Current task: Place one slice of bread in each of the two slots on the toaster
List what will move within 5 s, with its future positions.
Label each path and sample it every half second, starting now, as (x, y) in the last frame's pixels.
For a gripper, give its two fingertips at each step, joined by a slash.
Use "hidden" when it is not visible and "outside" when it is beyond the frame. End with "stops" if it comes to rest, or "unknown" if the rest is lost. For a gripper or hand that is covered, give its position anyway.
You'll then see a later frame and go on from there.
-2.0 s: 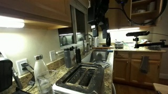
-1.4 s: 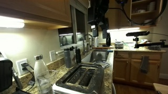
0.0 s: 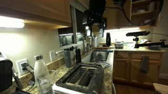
gripper: (101, 37)/(90, 37) (103, 40)/(90, 40) (104, 46)/(89, 46) (102, 48)/(88, 48) (103, 48)/(88, 48) (100, 50)/(87, 48) (102, 52)/(91, 51) (105, 59)/(93, 57) (106, 66)/(94, 64) (108, 69)/(96, 67) (109, 69)/(98, 67)

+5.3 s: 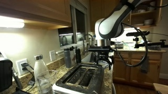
gripper: (110, 69)/(98, 67) (106, 69)/(96, 67) (103, 70)/(94, 68) (103, 70)/(94, 68) (101, 70)/(96, 69) (99, 70)/(98, 70) (98, 68)/(97, 68) (98, 64)/(96, 64) (98, 64)/(96, 64) (98, 64)/(97, 64) (100, 65)/(99, 65)

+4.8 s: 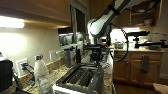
slice of bread: hidden hidden (99, 59) (99, 53) (95, 51) (90, 53) (81, 58) (77, 62) (77, 66) (77, 74) (77, 81)
gripper: (99, 65)/(98, 65) (101, 63)/(99, 63) (100, 54)/(98, 54) (100, 47)/(99, 47) (99, 44)/(96, 44) (92, 45)/(90, 45) (84, 52)/(81, 52) (81, 56)/(78, 56) (81, 56)/(78, 56) (82, 56)/(80, 56) (84, 56)/(75, 56)

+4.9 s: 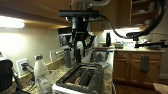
gripper: (84, 56)/(75, 56) (89, 54)/(73, 53) (96, 52)/(81, 52) (100, 52)/(87, 53) (105, 55)/(94, 55) (105, 56)/(93, 56) (102, 59)/(90, 59) (101, 61)/(91, 61) (103, 63)/(93, 63) (102, 65)/(93, 65) (101, 66)/(92, 66)

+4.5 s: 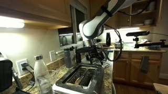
gripper: (102, 65)/(93, 65) (101, 66)/(92, 66) (99, 67)/(91, 67) (98, 68)/(90, 68) (97, 68)/(89, 68) (97, 69)/(90, 68) (98, 69)/(90, 69) (98, 69)/(91, 69) (98, 69)/(92, 69) (96, 70)/(93, 70) (95, 69)/(94, 69)

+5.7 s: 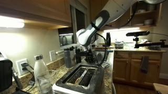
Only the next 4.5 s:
slice of bread: hidden hidden hidden (95, 59) (96, 57) (97, 54) (97, 52) (95, 55) (93, 56) (91, 58)
gripper: (94, 67)/(93, 67) (93, 64)/(92, 64) (93, 61)/(92, 61) (95, 55)/(94, 55) (96, 52)/(95, 52) (97, 48)/(96, 48) (98, 46)/(96, 46) (95, 48)/(93, 48) (93, 50)/(91, 50) (91, 50)/(89, 50)

